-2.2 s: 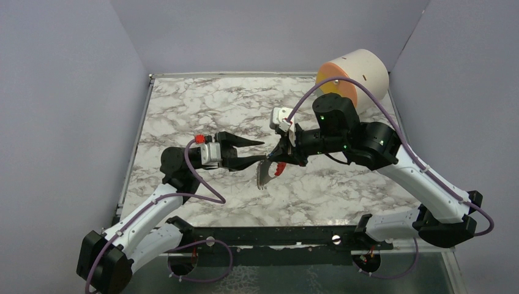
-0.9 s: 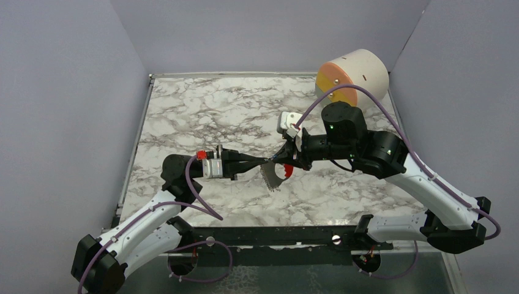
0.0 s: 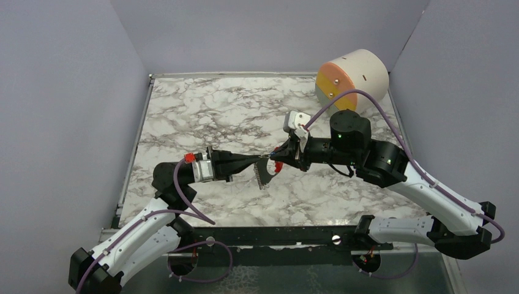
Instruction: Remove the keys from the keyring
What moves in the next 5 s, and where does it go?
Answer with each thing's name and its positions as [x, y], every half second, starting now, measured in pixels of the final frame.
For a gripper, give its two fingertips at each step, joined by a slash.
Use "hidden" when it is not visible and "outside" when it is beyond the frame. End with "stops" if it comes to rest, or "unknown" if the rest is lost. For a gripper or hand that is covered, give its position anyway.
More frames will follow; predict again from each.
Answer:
metal keyring with red handle: [266, 170] [260, 160] [264, 162] [261, 158] [257, 155] stops
small blue key: [271, 155] [270, 151] [268, 151] [266, 151] [263, 150] [261, 149] stops
robot's left gripper: [261, 156]/[261, 156] [262, 148]/[262, 148] [261, 145]/[261, 145] [263, 142]/[263, 142] [260, 141]/[260, 141] [257, 143]/[257, 143] stops
robot's right gripper: [272, 154]/[272, 153] [271, 149]/[272, 148] [269, 151]/[269, 150] [267, 154]/[267, 153] [262, 152]/[263, 151] [259, 150]/[260, 148] [272, 151]/[276, 143] [271, 144]/[272, 140] [260, 147]/[261, 145] [256, 147]/[257, 145] [254, 147]/[254, 146]

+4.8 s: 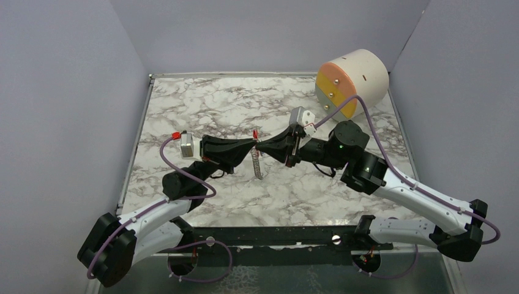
metal keyring with red handle: [256, 155] [256, 157] [257, 157] [255, 157] [253, 160] [248, 161] [250, 160] [252, 160] [249, 165] [251, 167] [254, 164]
robot's right gripper: [255, 146]/[256, 145] [254, 147]/[254, 146] [255, 147]/[256, 145] [258, 148]/[260, 138] [284, 140]/[303, 110] [280, 126]/[296, 108] [273, 134]/[274, 133] [267, 151]/[268, 146] [262, 155]/[263, 149] [258, 154]/[259, 148] [256, 152]/[257, 147]

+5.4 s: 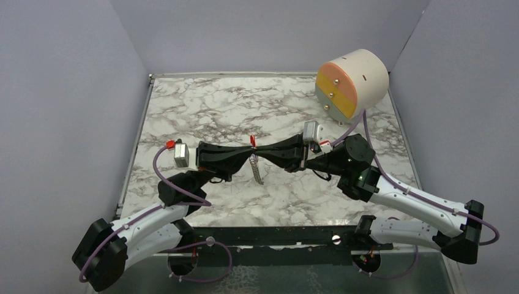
metal keyring with red handle: [255, 161] [257, 159] [265, 150] [267, 150] [272, 151] [269, 157] [269, 163] [270, 166] [270, 165] [267, 164] [265, 164]
small blue key: [257, 154] [261, 152] [269, 146] [271, 144] [273, 146] [272, 152] [272, 158] [271, 160] [270, 159] [270, 156] [269, 154]
robot's left gripper: [254, 148]/[254, 148] [256, 148]/[256, 149] [248, 149]/[250, 157] [255, 131]/[259, 140] [254, 134]/[256, 138] [261, 143]/[263, 148] [264, 148]/[266, 155] [267, 151]/[268, 155] stops
robot's right gripper: [255, 149]/[255, 147] [260, 148]/[260, 146] [269, 141]/[269, 139] [271, 134]/[271, 133] [272, 140]/[273, 139] [271, 146]/[272, 144] [269, 153]/[269, 152] [268, 155]/[268, 154] [268, 155]/[268, 154] [270, 152]/[273, 144] [273, 154]/[277, 146]

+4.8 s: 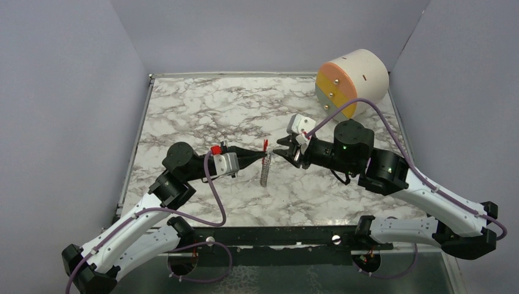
metal keyring with red handle: [265, 164] [265, 164] [266, 161] [267, 159] [266, 160] [266, 160] [265, 161] [264, 159] [264, 157] [259, 158] [244, 160]
robot's left gripper: [267, 153]/[267, 154] [266, 152]/[266, 152] [267, 149]/[267, 149] [267, 148]/[267, 148] [267, 147]/[267, 147] [267, 147]/[267, 147] [263, 146]/[263, 146] [263, 143]/[263, 143] [264, 141]/[264, 141] [258, 139]/[258, 139] [247, 142]/[247, 142]
robot's right gripper: [273, 150]/[276, 142] [271, 155]/[274, 147] [268, 150]/[272, 142] [269, 148]/[272, 141] [269, 146]/[270, 144] [269, 146]/[270, 145] [268, 147]/[268, 146] [268, 148]/[268, 146] [268, 148]/[269, 147] [265, 150]/[266, 149] [271, 144]/[272, 143]

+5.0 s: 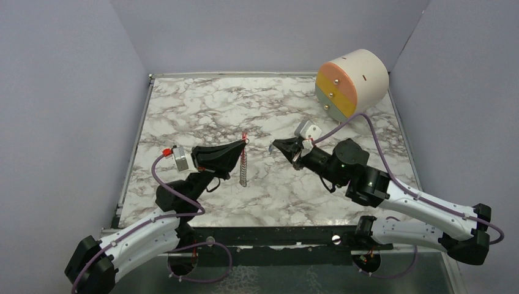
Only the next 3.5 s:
metal keyring with red handle: [244, 160] [234, 151] [237, 147] stops
small blue key: [271, 148] [267, 147] [277, 123] [274, 129] stops
robot's left gripper: [244, 141]/[244, 141] [232, 139]/[232, 139] [234, 137]/[234, 137] [225, 125]/[225, 125] [230, 123]/[230, 123] [232, 117]/[235, 118] [231, 120]/[235, 121] [214, 125]/[221, 126]
robot's right gripper: [273, 141]/[274, 140] [269, 134]/[269, 133] [278, 117]/[279, 116] [278, 126]/[279, 125] [278, 128]/[279, 128] [276, 126]/[279, 125] [283, 124]/[287, 122] [297, 127]/[303, 124]

